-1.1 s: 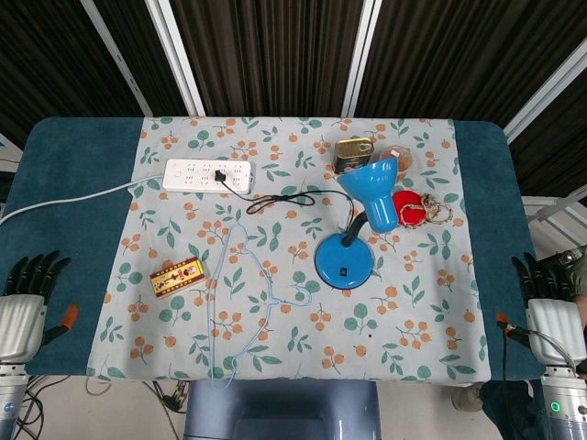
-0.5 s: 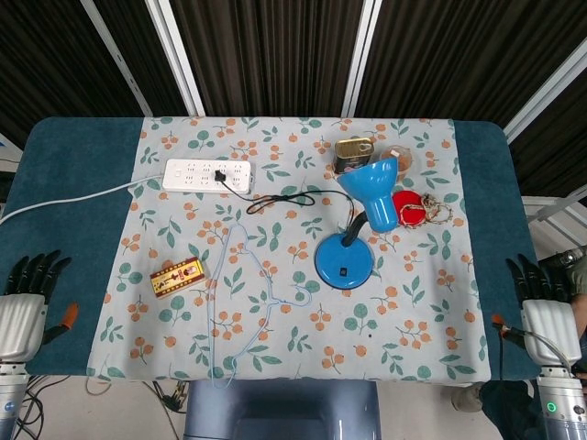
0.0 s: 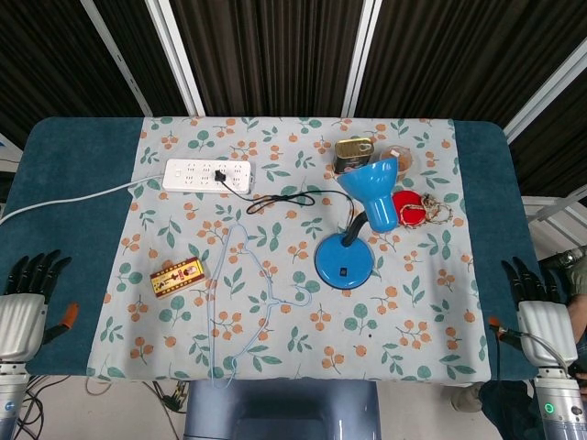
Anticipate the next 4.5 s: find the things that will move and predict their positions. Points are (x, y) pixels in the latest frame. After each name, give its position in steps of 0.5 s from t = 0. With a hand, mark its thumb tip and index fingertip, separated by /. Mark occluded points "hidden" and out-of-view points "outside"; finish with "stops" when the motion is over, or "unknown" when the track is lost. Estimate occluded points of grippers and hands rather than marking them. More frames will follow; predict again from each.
right robot hand: (489, 318)/(502, 261) (455, 302)/(445, 259) (411, 298)/(391, 266) (380, 300)/(358, 269) (366, 299)/(341, 269) (361, 299)/(340, 270) (362, 300)/(340, 270) (365, 298)/(344, 268) (372, 291)/(354, 261) (430, 309)/(421, 255)

